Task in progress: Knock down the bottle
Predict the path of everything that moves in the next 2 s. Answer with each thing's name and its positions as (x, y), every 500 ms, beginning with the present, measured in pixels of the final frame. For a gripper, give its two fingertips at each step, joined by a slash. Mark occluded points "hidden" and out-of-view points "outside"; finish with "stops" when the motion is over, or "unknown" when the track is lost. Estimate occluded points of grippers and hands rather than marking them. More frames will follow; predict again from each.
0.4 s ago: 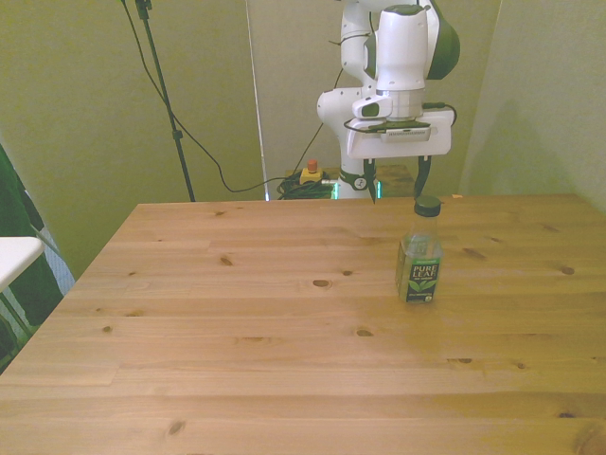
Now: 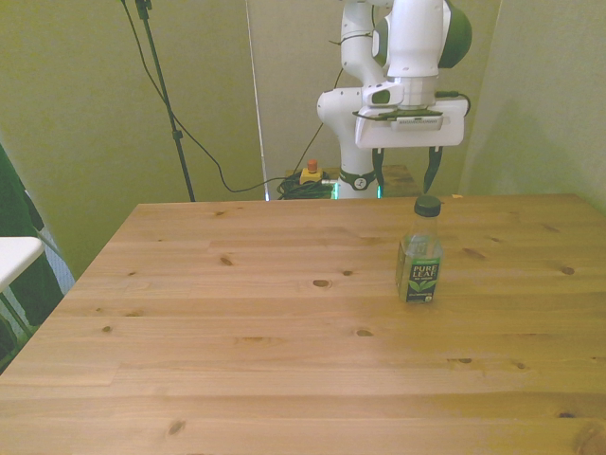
clear Pure Leaf bottle with green cap: (419, 254) (419, 254) (420, 255) (423, 262) (428, 282)
robot gripper: (383, 195)/(422, 195) (389, 185)/(423, 188) (402, 206)/(420, 207) (425, 221)/(429, 221) (443, 253)/(447, 254)

